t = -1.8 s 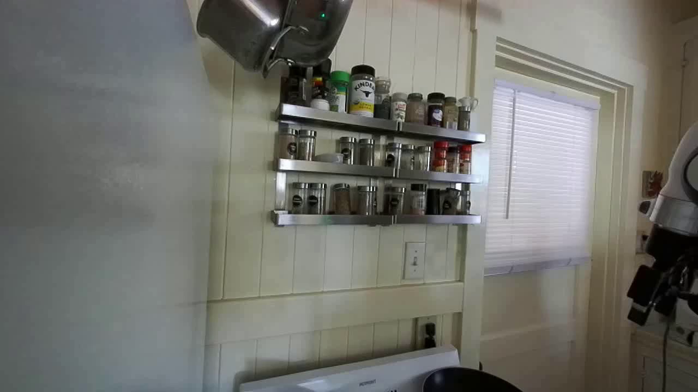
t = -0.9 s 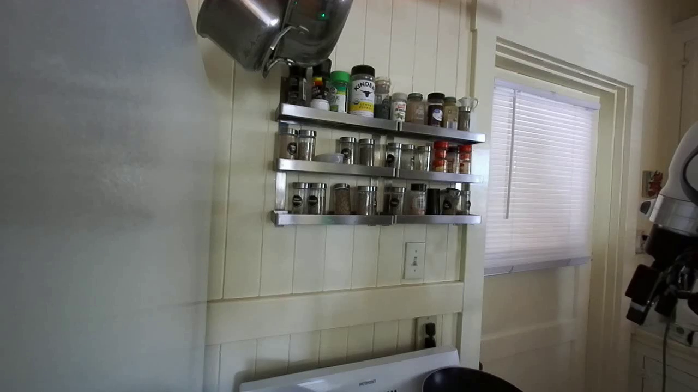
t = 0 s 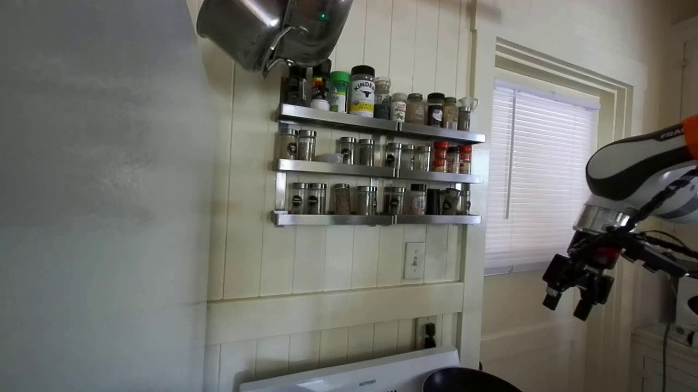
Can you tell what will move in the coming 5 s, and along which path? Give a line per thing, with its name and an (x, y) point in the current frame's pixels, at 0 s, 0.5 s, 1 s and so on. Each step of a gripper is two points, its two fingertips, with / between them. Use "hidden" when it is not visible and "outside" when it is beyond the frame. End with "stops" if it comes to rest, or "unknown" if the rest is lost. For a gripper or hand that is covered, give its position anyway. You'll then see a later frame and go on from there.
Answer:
gripper: (579, 319)/(551, 310) (568, 324)/(542, 314) (522, 329)/(491, 307) (504, 351)/(471, 325) (506, 350)/(471, 327) outside/(488, 383) outside outside outside outside outside

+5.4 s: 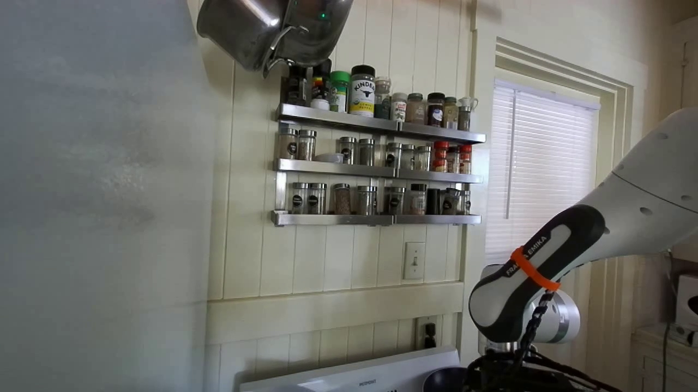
black frying pan: (476, 384) (476, 384) (476, 384) (477, 383) (475, 380) (470, 376) (473, 380) (462, 387) (460, 390) stops

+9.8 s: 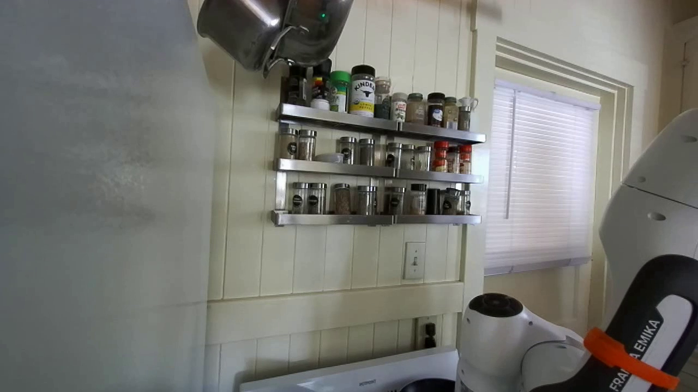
black frying pan: (449, 389) (448, 388) (447, 388) (445, 387) (445, 384) (447, 382) (456, 378) (479, 373) (487, 368) (481, 367) (478, 365)
gripper: outside outside outside outside outside outside outside outside (551, 379)/(552, 384) (550, 357)/(553, 362) (541, 352)/(545, 357)

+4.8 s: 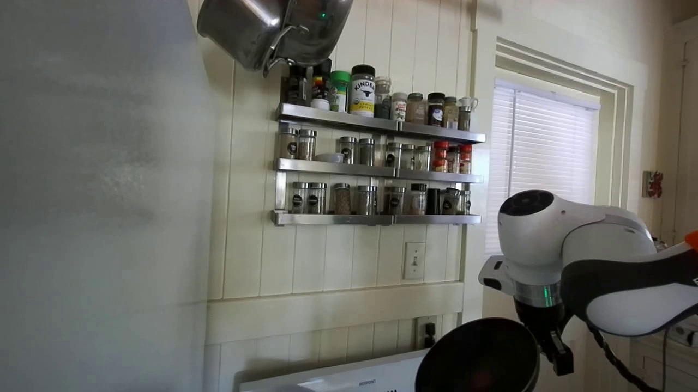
black frying pan: (479, 365) (478, 366) (495, 340) (508, 297) (504, 227) (494, 205) (504, 215) (513, 211) (517, 195) (522, 179) (524, 153)
gripper: (542, 351)/(545, 356) (540, 352)/(544, 357) (534, 318)/(538, 321) (531, 253)/(536, 255) (521, 182)/(526, 184) (516, 162)/(519, 164) (503, 176)/(507, 178) (511, 146)/(515, 147) (502, 153)/(505, 153) (504, 134)/(508, 134) (507, 109)/(510, 109)

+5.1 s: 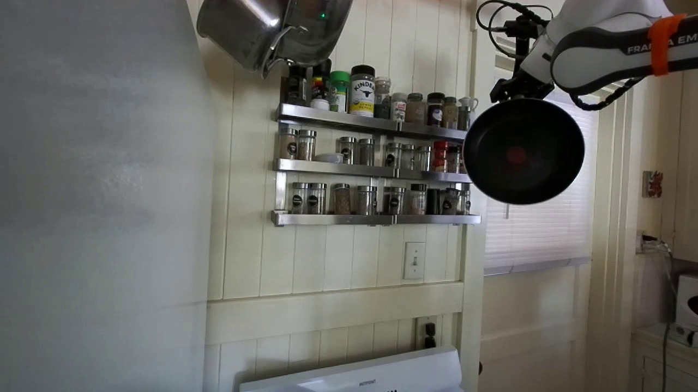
black frying pan: (523, 150) (519, 133) (525, 119) (524, 121) (527, 122) (529, 115) (523, 111) (523, 110) (525, 112) (528, 114) (537, 114)
gripper: (506, 107)/(510, 107) (504, 92)/(508, 92) (512, 73)/(516, 72) (509, 81)/(513, 81) (512, 84)/(516, 84) (518, 73)/(522, 72) (512, 70)/(516, 69) (515, 70)/(519, 70) (517, 71)/(522, 71) (525, 78)/(529, 77) (537, 80)/(542, 80)

